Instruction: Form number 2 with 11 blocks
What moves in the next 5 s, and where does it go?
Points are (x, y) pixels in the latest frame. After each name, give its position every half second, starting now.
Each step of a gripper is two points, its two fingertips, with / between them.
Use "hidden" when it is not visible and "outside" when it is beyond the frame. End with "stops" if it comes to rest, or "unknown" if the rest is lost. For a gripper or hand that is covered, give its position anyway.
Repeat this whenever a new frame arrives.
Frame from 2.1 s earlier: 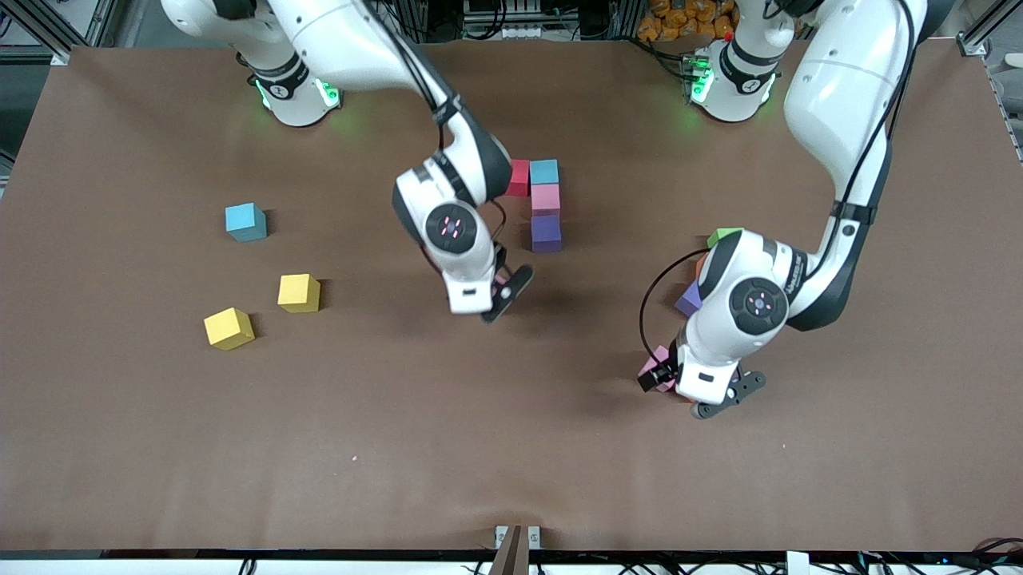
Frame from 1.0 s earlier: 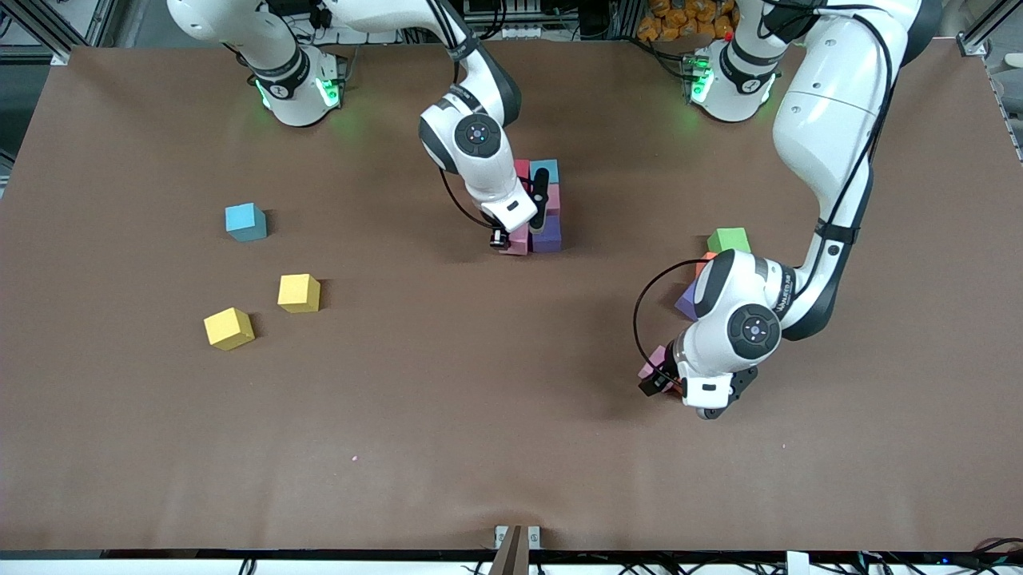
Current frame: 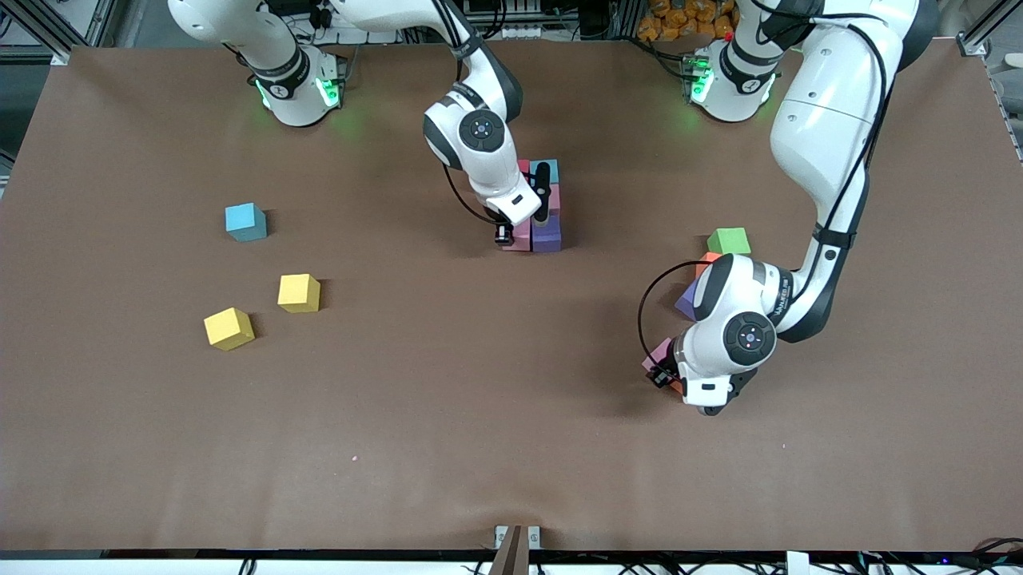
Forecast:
pink block: (663, 361) (647, 354) (632, 335) (622, 322) (614, 315) (597, 306) (571, 293) (514, 262) (479, 240) (470, 229) (475, 232)
robot's left gripper: (655, 372)/(674, 353) (637, 370)/(653, 348) (627, 348)/(640, 323) (616, 338)/(623, 310) (610, 332)/(615, 303) (601, 325)/(602, 295) (574, 310)/(571, 281) (510, 276)/(508, 249) (477, 252)/(474, 226) stops
robot's right gripper: (509, 241)/(511, 220) (508, 243)/(510, 222) (508, 243)/(510, 222) (509, 243)/(510, 222) (508, 249)/(511, 213) (500, 248)/(504, 211) (458, 266)/(470, 227) (349, 311)/(377, 275) (237, 336)/(278, 311) (211, 327)/(255, 313) (237, 320)/(280, 311)

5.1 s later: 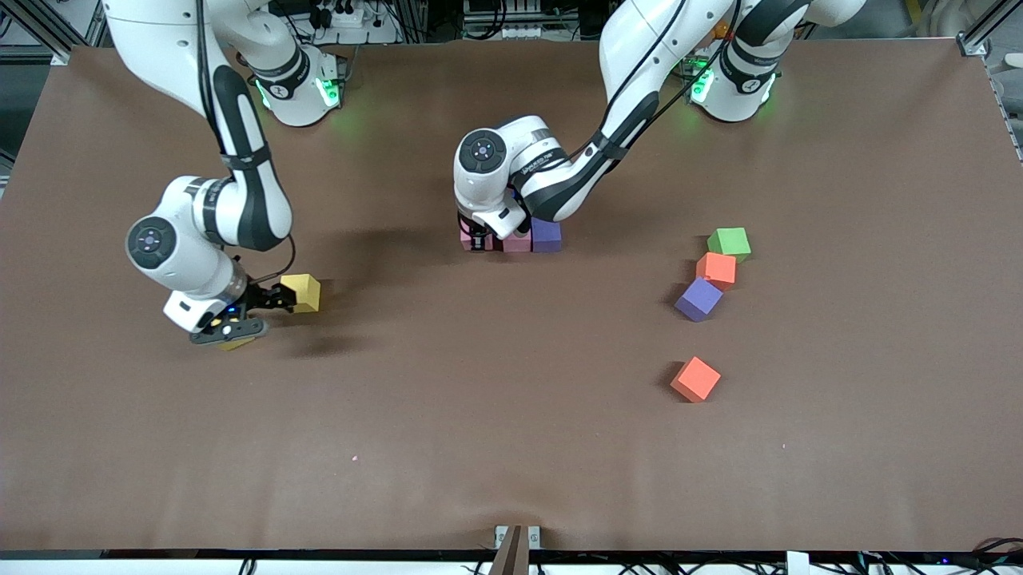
yellow block: (299, 292) (299, 292) (299, 292) (299, 292) (299, 294) (299, 296) (306, 304) (342, 300) (403, 301) (445, 296) (476, 287)
robot's left gripper: (477, 245)/(476, 221) (482, 246)/(482, 223) (487, 249)/(487, 226) (486, 254)/(485, 217) (471, 247)/(471, 209) (527, 304)/(527, 262) (641, 367)/(653, 323) (714, 389)/(733, 348) (713, 399)/(733, 360) (695, 399)/(716, 361) (693, 398)/(715, 361)
robot's right gripper: (246, 316)/(289, 308) (268, 303)/(309, 294) (272, 297)/(312, 289) (270, 298)/(311, 289) (275, 295)/(315, 289) (281, 296)/(312, 292) (291, 304)/(313, 301) (328, 301)/(351, 298) (390, 300)/(413, 300) (436, 298)/(459, 296) (464, 288)/(487, 284)

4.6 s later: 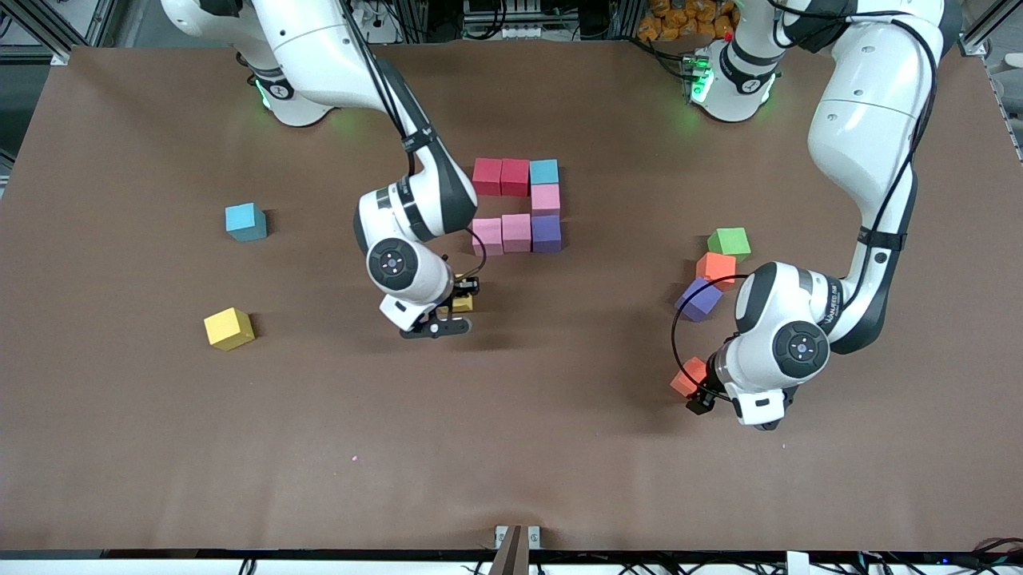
yellow block: (456, 294) (483, 284) (487, 270) (488, 264) (488, 264) (488, 264) (488, 264) (488, 264) (488, 264) (488, 264) hidden
orange block: (695, 379) (695, 379) (693, 379) (681, 382) (664, 382) (640, 377) hidden hidden hidden (498, 303) (492, 299)
robot's left gripper: (694, 399)/(715, 361) (691, 397)/(713, 360) (683, 390)/(699, 364) (668, 389)/(685, 369) (657, 385)/(679, 370) (630, 380)/(655, 371) (577, 354)/(603, 349) (523, 321)/(550, 320) (492, 310)/(518, 311) (481, 302)/(507, 303) (477, 298)/(503, 297)
robot's right gripper: (442, 295)/(465, 293) (470, 284)/(493, 279) (476, 266)/(499, 260) (475, 263)/(497, 258) (475, 264)/(497, 259) (467, 269)/(503, 261) (414, 295)/(457, 290) (307, 330)/(348, 326) (215, 340)/(257, 333) (179, 344)/(220, 331) (192, 340)/(233, 326)

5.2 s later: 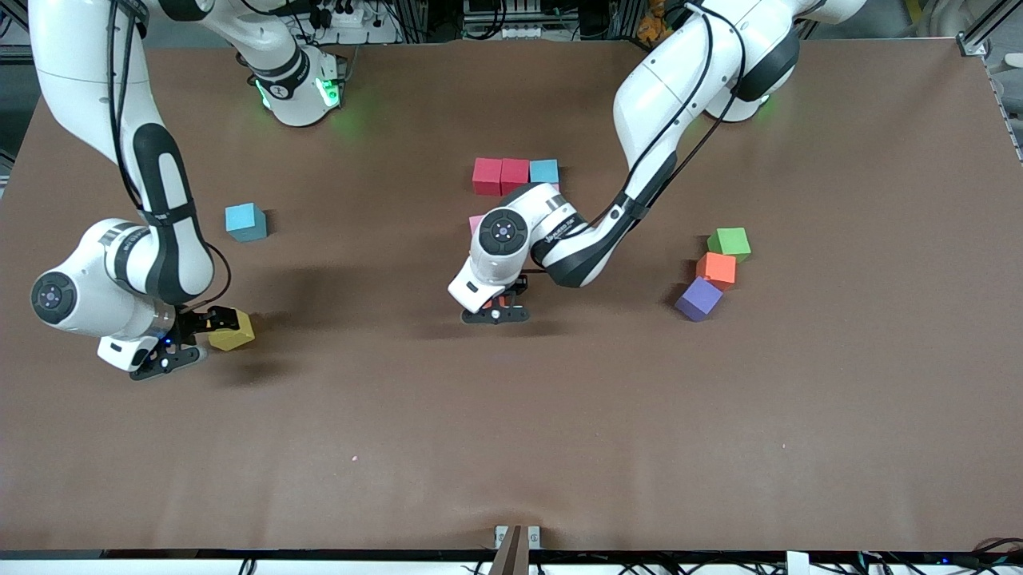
yellow block: (229, 329) (229, 329) (232, 329) (232, 329) (232, 330) (232, 330) (247, 336) (306, 350) (408, 342) (476, 308) (534, 281)
purple block: (699, 299) (699, 299) (699, 299) (699, 299) (699, 299) (699, 299) (699, 299) (699, 299) (703, 301) (720, 310) (735, 319)
robot's left gripper: (475, 296)/(500, 295) (468, 296)/(506, 294) (469, 295)/(512, 292) (543, 303)/(591, 295) (650, 287)/(698, 286) (692, 276)/(733, 294) (694, 275)/(731, 299) (686, 282)/(721, 308) (684, 282)/(715, 307) (706, 298)/(729, 313) (730, 306)/(753, 320)
robot's right gripper: (194, 340)/(234, 326) (203, 340)/(243, 326) (201, 340)/(241, 325) (201, 339)/(241, 324) (206, 336)/(244, 321) (209, 334)/(246, 318) (220, 335)/(242, 321) (286, 359)/(306, 339) (404, 350)/(417, 325) (496, 307)/(500, 281) (535, 289)/(535, 263)

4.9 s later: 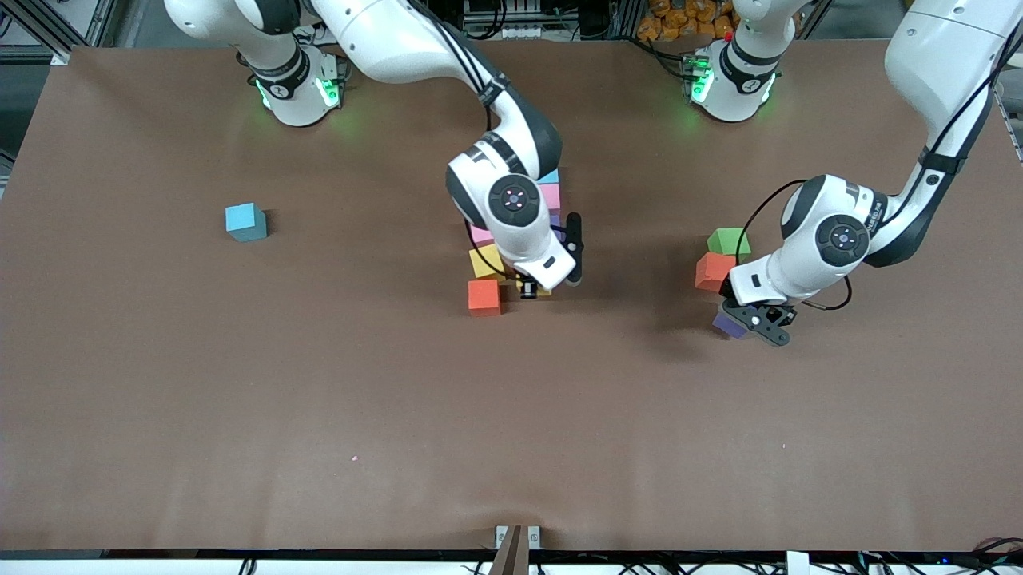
yellow block: (534, 280) (532, 289) (525, 295) (521, 297) (520, 297) (519, 297) (518, 297) (518, 297) (518, 297) hidden hidden
purple block: (735, 318) (734, 328) (710, 333) (688, 334) (672, 334) (656, 335) (643, 335) (643, 335) (642, 335) (632, 334) (621, 333)
robot's left gripper: (729, 306)/(752, 319) (728, 316)/(752, 329) (703, 322)/(727, 334) (679, 322)/(703, 334) (656, 322)/(680, 335) (644, 323)/(667, 337) (636, 322)/(658, 336) (637, 322)/(659, 337) (637, 323)/(659, 337) (638, 321)/(660, 336) (622, 317)/(642, 335)
robot's right gripper: (533, 289)/(533, 263) (531, 300)/(532, 275) (525, 304)/(524, 280) (520, 307)/(520, 283) (517, 309)/(517, 285) (516, 310)/(516, 286) (515, 310)/(515, 286) (515, 311)/(515, 286) (516, 317)/(516, 277) (513, 304)/(514, 263) (484, 310)/(494, 269)

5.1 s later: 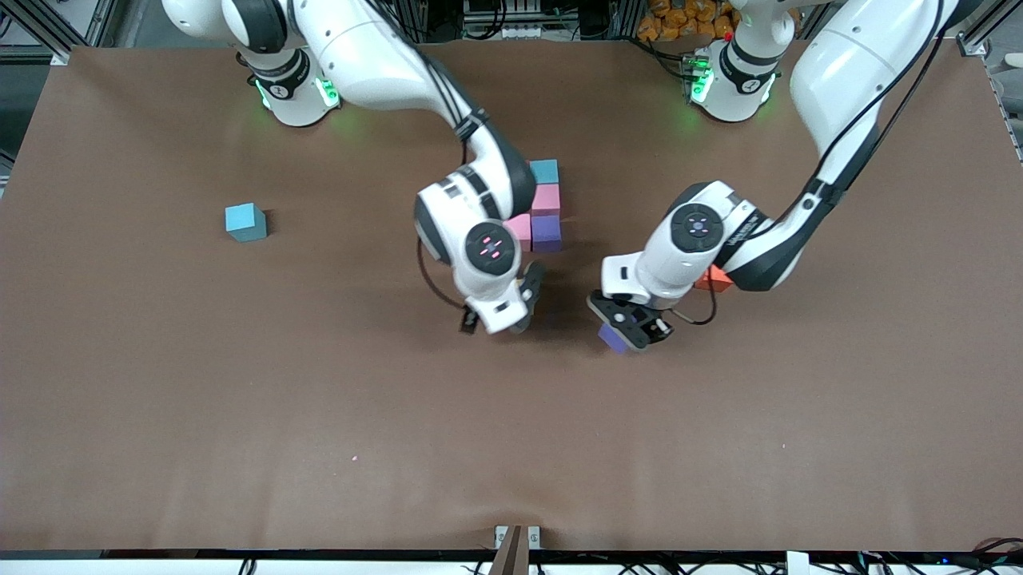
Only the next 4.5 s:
purple block: (619, 332) (597, 319) (576, 306) (558, 296) (555, 296) (553, 297) stops
robot's left gripper: (615, 317)/(634, 336) (577, 306)/(592, 326) (568, 290)/(580, 311) (564, 281)/(573, 303) (556, 276)/(562, 298) (557, 275)/(560, 298) (561, 284)/(563, 307) (555, 282)/(555, 305) stops
robot's right gripper: (468, 322)/(482, 280) (372, 370)/(402, 333) (273, 392)/(314, 360) (196, 356)/(242, 331) (166, 315)/(216, 293) (106, 276)/(167, 257) (78, 251)/(143, 239) (29, 240)/(99, 230) (13, 237)/(86, 226) (15, 236)/(87, 226)

